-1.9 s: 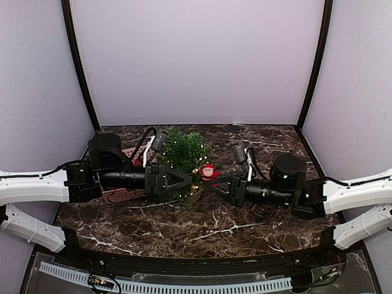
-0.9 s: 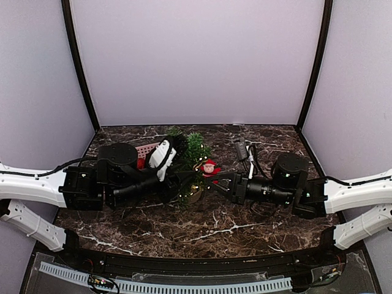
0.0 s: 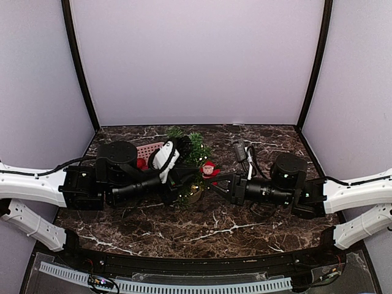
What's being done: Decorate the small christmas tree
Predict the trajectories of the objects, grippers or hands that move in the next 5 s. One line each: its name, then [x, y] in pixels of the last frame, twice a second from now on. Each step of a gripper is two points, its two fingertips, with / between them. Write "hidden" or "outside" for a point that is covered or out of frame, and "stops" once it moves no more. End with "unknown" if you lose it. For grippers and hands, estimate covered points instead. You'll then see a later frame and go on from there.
red Santa ornament: [209, 173] [208, 182] [209, 191] [209, 189] [209, 188] [209, 187] [208, 188] [207, 188] [205, 189] [200, 188] [198, 189]
robot's left gripper: [198, 169]/[198, 170] [195, 177]/[196, 177] [197, 189]/[198, 190] [196, 185]/[197, 186] [195, 182]/[196, 182] [197, 179]/[198, 179] [197, 178]/[198, 179] [195, 179]/[196, 180] [192, 177]/[196, 179] [191, 177]/[195, 178] [184, 174]/[192, 176]
robot's right gripper: [205, 183]/[206, 182] [206, 192]/[207, 191] [208, 200]/[209, 199] [208, 195]/[209, 195] [208, 194]/[209, 193] [206, 195]/[208, 195] [206, 197]/[207, 197] [206, 198]/[207, 198] [203, 193]/[205, 193] [199, 195]/[200, 195] [200, 194]/[201, 194]

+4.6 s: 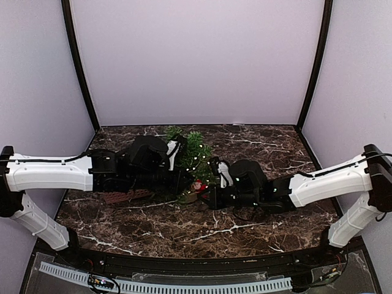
red Santa ornament: [199, 188] [198, 190] [197, 191] [197, 193] [197, 192] [197, 192] [197, 192] [191, 195] [172, 196] [179, 200] [196, 206]
small Christmas tree: [186, 166] [186, 166] [186, 166] [186, 167] [186, 167] [186, 167] [186, 167] [183, 168] [179, 167] [188, 170] [201, 174]
white ball ornament: hidden hidden hidden [159, 178] [159, 178] [159, 178] [158, 178] [155, 178] [152, 168] [161, 168] [172, 172]
robot's left gripper: [188, 177]/[193, 178] [183, 173]/[192, 175] [180, 166]/[191, 169] [161, 155]/[172, 157] [134, 188]/[144, 184] [144, 203]/[152, 199] [157, 206]/[164, 203] [158, 198]/[165, 195] [149, 188]/[157, 185] [161, 193]/[168, 190] [175, 193]/[181, 191]
robot's right gripper: [199, 195]/[200, 195] [199, 194]/[201, 194] [197, 195]/[202, 195] [205, 192]/[217, 192] [230, 178]/[240, 182] [213, 176]/[221, 180] [204, 177]/[210, 181] [199, 179]/[204, 182] [195, 189]/[199, 192] [197, 186]/[202, 190] [205, 190]/[210, 194]

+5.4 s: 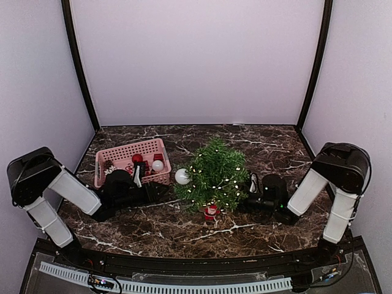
red Santa ornament: [211, 211] [226, 228] [219, 214] [213, 212] [209, 212] [210, 211] [212, 211] [211, 211] [204, 207] [198, 213] [186, 222]
small Christmas tree: [213, 177] [217, 188] [201, 183] [197, 183] [197, 183] [197, 183] [197, 183] [198, 182] [200, 177] [204, 180] [202, 188]
white ball ornament: [183, 176] [186, 198] [172, 197] [169, 198] [170, 198] [170, 198] [170, 198] [171, 197] [172, 184] [177, 178] [176, 179]
robot's left gripper: [161, 190]/[169, 188] [155, 191]/[163, 188] [158, 191]/[166, 189] [156, 190]/[164, 189] [141, 174]/[152, 171] [145, 204]/[154, 201] [159, 214]/[168, 211] [175, 212]/[183, 208] [184, 205]/[191, 202] [188, 190]/[196, 187] [187, 187]/[194, 185]
robot's right gripper: [220, 193]/[226, 199] [219, 189]/[224, 194] [211, 187]/[216, 191] [211, 188]/[217, 191] [223, 183]/[234, 189] [230, 195]/[239, 200] [216, 200]/[222, 204] [214, 199]/[219, 203] [213, 199]/[217, 202] [211, 202]/[216, 205] [209, 201]/[213, 205]

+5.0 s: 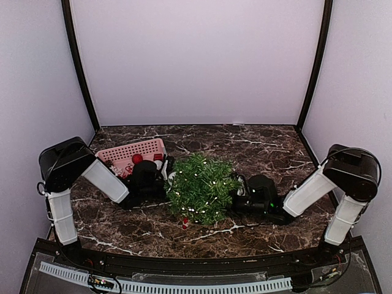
red Santa ornament: [185, 222] [185, 224] [182, 218] [193, 190] [199, 199] [199, 199] [199, 199] [200, 199] [199, 199] [191, 195] [177, 189]
small Christmas tree: [202, 188] [202, 188] [200, 184] [202, 165] [203, 168] stops
white ball ornament: [175, 179] [175, 178] [175, 172] [176, 165] [175, 167] [174, 162] [174, 170] [174, 170] [174, 170] hidden hidden
robot's left gripper: [187, 187]/[194, 185] [188, 186]/[195, 183] [188, 186]/[195, 184] [185, 189]/[194, 186] [182, 188]/[192, 186] [174, 181]/[185, 179] [158, 180]/[169, 178] [162, 200]/[172, 198] [179, 200]/[188, 197] [183, 197]/[192, 195] [182, 191]/[191, 189]
robot's right gripper: [209, 201]/[213, 205] [208, 201]/[211, 204] [208, 199]/[210, 204] [210, 192]/[212, 198] [211, 193]/[213, 199] [215, 187]/[219, 197] [237, 188]/[242, 198] [233, 180]/[238, 185] [221, 182]/[225, 186] [217, 188]/[220, 192] [215, 197]/[218, 201]

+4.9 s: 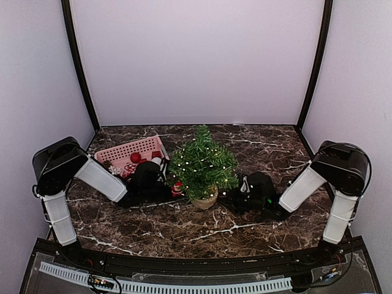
striped candy cane ornament: [132, 169] [132, 169] [132, 169] [132, 169] [132, 169] [132, 169] [133, 167] [135, 160] [133, 148] [146, 158] [165, 174]
robot's left gripper: [182, 192]/[190, 189] [173, 191]/[182, 188] [151, 188]/[160, 185] [117, 156]/[128, 152] [128, 160]/[138, 157] [135, 166]/[142, 164] [138, 166]/[138, 166] [128, 145]/[129, 145] [125, 131]/[126, 131] [145, 139]/[145, 139] [175, 172]/[175, 172]
robot's right gripper: [215, 196]/[218, 200] [226, 197]/[230, 204] [246, 182]/[251, 190] [258, 164]/[264, 172] [255, 170]/[262, 177] [253, 170]/[261, 177] [253, 169]/[260, 176] [254, 168]/[261, 175] [256, 144]/[265, 149] [229, 142]/[234, 140] [192, 173]/[196, 168]

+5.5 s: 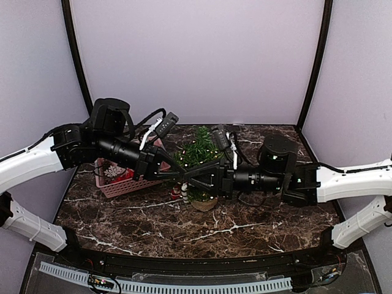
striped candy cane ornament: [184, 192] [188, 194] [191, 196] [196, 199] [200, 203] [201, 200] [200, 198] [200, 200] [201, 197] [199, 198] [198, 200]
robot's left gripper: [185, 174]/[185, 175] [186, 174]/[186, 174] [186, 173]/[186, 174] [179, 177]/[181, 187] [189, 177]/[191, 187] [196, 182]/[198, 187] [199, 185]/[200, 189] [199, 188]/[200, 192] [200, 186]/[201, 189] [197, 192]/[197, 192] [194, 189]/[194, 190]
robot's right gripper: [184, 179]/[187, 175] [184, 182]/[185, 179] [189, 181]/[189, 181] [198, 185]/[198, 185] [201, 185]/[201, 185] [200, 184]/[201, 184] [200, 184]/[200, 184] [201, 181]/[201, 181] [201, 182]/[201, 181] [204, 184]/[204, 184] [204, 189]/[204, 189]

